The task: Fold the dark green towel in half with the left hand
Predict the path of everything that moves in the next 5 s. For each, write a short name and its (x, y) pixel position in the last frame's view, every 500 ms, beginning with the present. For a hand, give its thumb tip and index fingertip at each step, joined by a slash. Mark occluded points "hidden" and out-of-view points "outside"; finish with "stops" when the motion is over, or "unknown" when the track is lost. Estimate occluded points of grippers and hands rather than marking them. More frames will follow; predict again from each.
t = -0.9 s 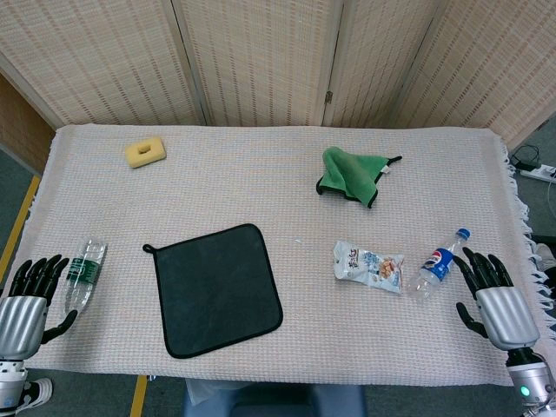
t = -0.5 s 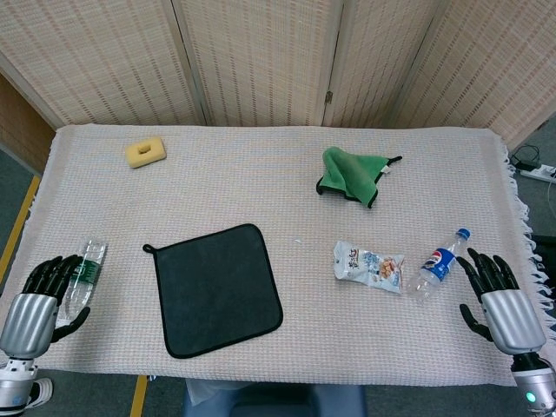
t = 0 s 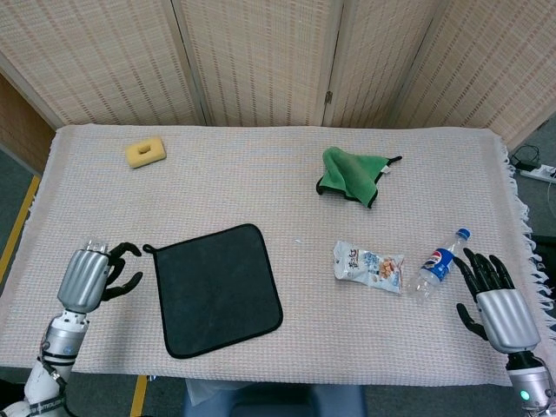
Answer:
dark green towel with yellow underside: (217, 291) (217, 291) (217, 291) (217, 291) (217, 291) (217, 291) (217, 291) (218, 292) (219, 298) (219, 306) (219, 310)
left robot hand: (141, 274)/(140, 255) (165, 246)/(165, 227) (171, 238)/(172, 225) (177, 237)/(184, 231) (185, 242)/(191, 235) (190, 245)/(192, 238) (194, 246)/(193, 240) (198, 258)/(199, 253) (206, 271)/(203, 268) (209, 288)/(204, 289) (208, 302)/(202, 304)
right robot hand: (459, 305)/(454, 258) (460, 301)/(456, 254) (463, 300)/(458, 252) (469, 301)/(466, 253) (472, 301)/(469, 253) (472, 301)/(470, 253) (471, 302)/(468, 254) (468, 307)/(464, 259) (465, 316)/(459, 267) (465, 322)/(458, 274) (466, 326)/(460, 278)

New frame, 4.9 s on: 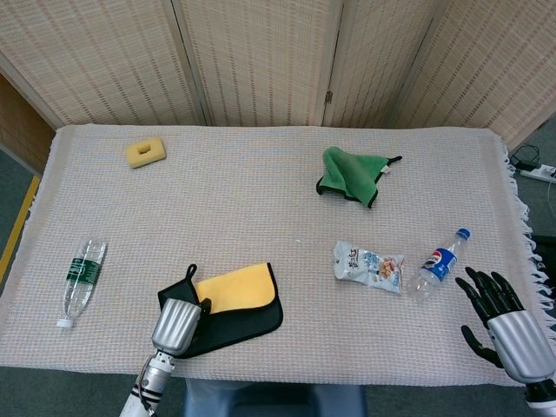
left robot hand: (208, 301)/(202, 303) (207, 306)/(202, 309) (207, 312)/(202, 315) (208, 318)/(202, 321) (208, 321)/(202, 325) (205, 325)/(212, 323) (179, 319)/(184, 304) (164, 321)/(171, 296) (166, 331)/(177, 301) (167, 340)/(179, 310) (167, 341)/(174, 315)
right robot hand: (464, 327)/(457, 279) (475, 324)/(472, 275) (481, 323)/(480, 272) (480, 324)/(478, 273) (480, 325)/(477, 274) (478, 324)/(476, 274) stops

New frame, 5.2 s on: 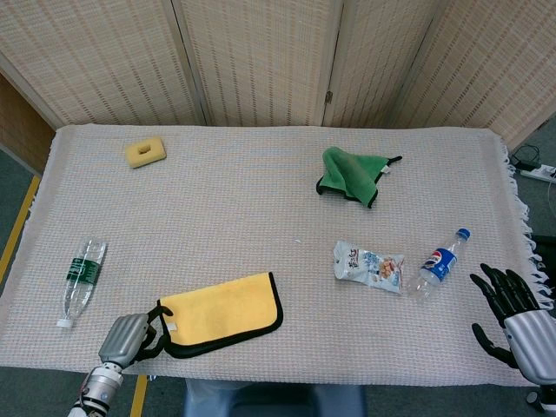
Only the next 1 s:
left robot hand: (166, 338)/(171, 314) (146, 333)/(153, 308) (104, 322)/(107, 293)

